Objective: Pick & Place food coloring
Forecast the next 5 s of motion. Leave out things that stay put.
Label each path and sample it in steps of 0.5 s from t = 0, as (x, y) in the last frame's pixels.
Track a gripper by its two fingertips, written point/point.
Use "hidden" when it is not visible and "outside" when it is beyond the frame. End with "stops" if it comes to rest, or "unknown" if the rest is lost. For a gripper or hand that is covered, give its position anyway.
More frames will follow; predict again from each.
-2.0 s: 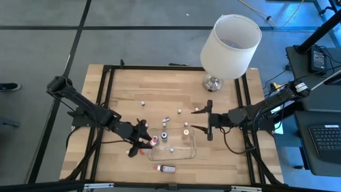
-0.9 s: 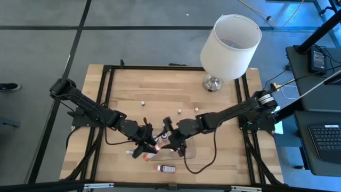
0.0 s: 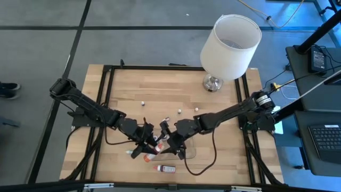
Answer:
red-orange food coloring bottle: (152, 153) (153, 152) (152, 152) (163, 149) hidden hidden hidden hidden hidden hidden hidden
robot's left gripper: (159, 148)/(157, 153) (159, 148)/(157, 153) (159, 148)/(157, 153) (159, 145)/(156, 152) (156, 133)/(155, 141) (156, 133)/(155, 141) (155, 130)/(155, 138) stops
robot's right gripper: (160, 153)/(155, 144) (160, 153)/(156, 147) (160, 152)/(157, 148) (166, 149)/(164, 145) (180, 134)/(179, 130) (182, 135)/(181, 130) stops

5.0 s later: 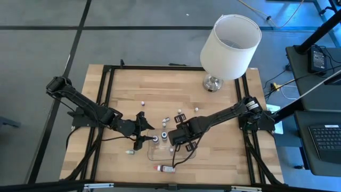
robot's right gripper: (182, 136)/(180, 131) (181, 136)/(179, 131) (183, 138)/(181, 133) (183, 137)/(181, 132) (183, 136)/(181, 132) (182, 137)/(180, 132) (183, 138)/(180, 129) (187, 136)/(184, 126) (196, 115)/(196, 105) stops

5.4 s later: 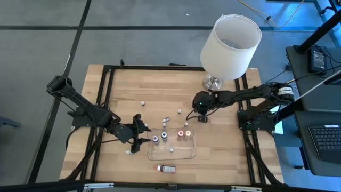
robot's right gripper: (196, 110)/(196, 109) (196, 109)/(196, 109) (199, 110)/(199, 110) (200, 111)/(200, 109) (205, 117)/(206, 112) (209, 115)/(210, 110) (211, 119)/(212, 114) (205, 116)/(206, 115) (187, 127)/(187, 124) (182, 147)/(182, 145) (184, 150)/(184, 147)

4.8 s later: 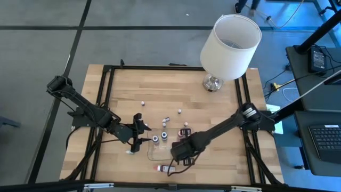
robot's left gripper: (152, 131)/(151, 139) (152, 131)/(151, 139) (152, 131)/(151, 139) (152, 131)/(151, 139) (152, 131)/(152, 139) (152, 130)/(152, 138) (149, 113)/(152, 120) (143, 99)/(147, 104) (140, 98)/(145, 102) (139, 101)/(144, 105) (141, 102)/(146, 106)
robot's right gripper: (183, 149)/(183, 146) (184, 150)/(183, 147) (186, 149)/(185, 144) (193, 139)/(193, 135) (199, 127)/(199, 123) (205, 115)/(206, 111) (208, 109)/(208, 105) (207, 115)/(207, 111) stops

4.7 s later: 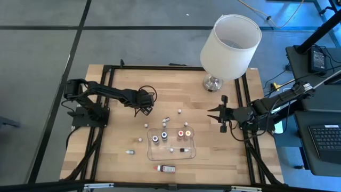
small dark green bottle with white cap: hidden hidden hidden hidden (160, 111) (161, 133) (161, 146) stops
robot's left gripper: (139, 101)/(144, 105) (141, 102)/(146, 106) (143, 103)/(145, 105) (144, 103)/(145, 105) (160, 107)/(160, 109) (164, 133)/(164, 135) (163, 147)/(163, 149) (162, 148)/(162, 150) (162, 149)/(161, 152) stops

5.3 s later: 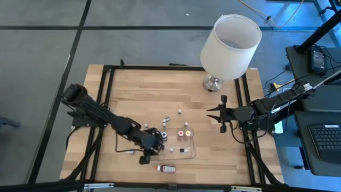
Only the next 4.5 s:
robot's left gripper: (159, 151)/(158, 154) (146, 134)/(147, 137) (140, 135)/(141, 138) (140, 134)/(141, 138) (140, 135)/(141, 139) (141, 135)/(142, 141) (140, 137)/(141, 142) stops

